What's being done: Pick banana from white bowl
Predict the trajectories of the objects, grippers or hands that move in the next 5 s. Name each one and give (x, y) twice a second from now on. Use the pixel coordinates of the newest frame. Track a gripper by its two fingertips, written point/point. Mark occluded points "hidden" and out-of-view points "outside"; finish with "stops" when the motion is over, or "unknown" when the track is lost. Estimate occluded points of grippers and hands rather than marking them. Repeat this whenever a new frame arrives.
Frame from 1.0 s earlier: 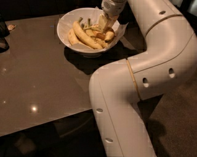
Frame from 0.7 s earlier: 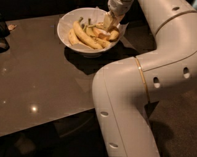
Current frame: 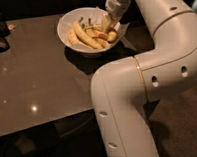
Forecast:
spotted yellow banana: (106, 31) (104, 29) (104, 29) (103, 29) (100, 27) (98, 27) (88, 25) (82, 23) (76, 23) (67, 24) (62, 26)
robot gripper: (104, 32)/(109, 29) (101, 30)/(107, 27) (101, 30)/(106, 26) (100, 30)/(106, 27) (98, 28)/(103, 25) (95, 28)/(101, 24) (86, 26)/(91, 22) (81, 25)/(86, 21) (75, 25)/(80, 20) (66, 26)/(71, 21) (61, 28)/(66, 23)

